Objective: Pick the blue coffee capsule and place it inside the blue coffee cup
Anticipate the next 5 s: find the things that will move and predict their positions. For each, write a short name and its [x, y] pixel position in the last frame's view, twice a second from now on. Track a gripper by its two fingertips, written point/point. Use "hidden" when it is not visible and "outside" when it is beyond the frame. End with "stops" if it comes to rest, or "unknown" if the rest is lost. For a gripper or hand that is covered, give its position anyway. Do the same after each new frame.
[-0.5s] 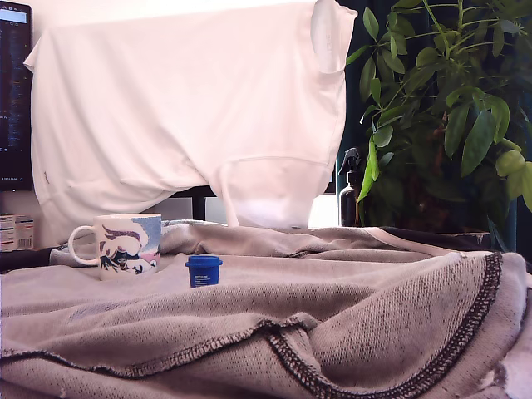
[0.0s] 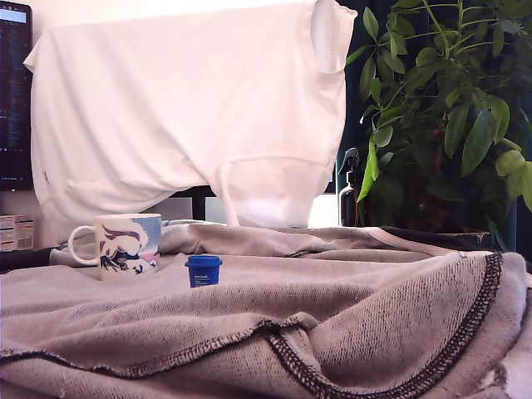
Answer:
blue coffee capsule: [204, 273] [204, 273] [204, 273] [204, 273] [204, 273] [204, 273] [204, 273] [204, 273] [207, 266] [198, 221] [136, 179]
gripper: outside outside [34, 125]/[34, 125] [138, 163]/[156, 157] [175, 238]/[212, 232] [198, 268]/[240, 270] [205, 274]/[244, 276] [207, 288]/[237, 289] [217, 277]/[230, 277] [208, 227]/[220, 227] [143, 181]/[157, 181]

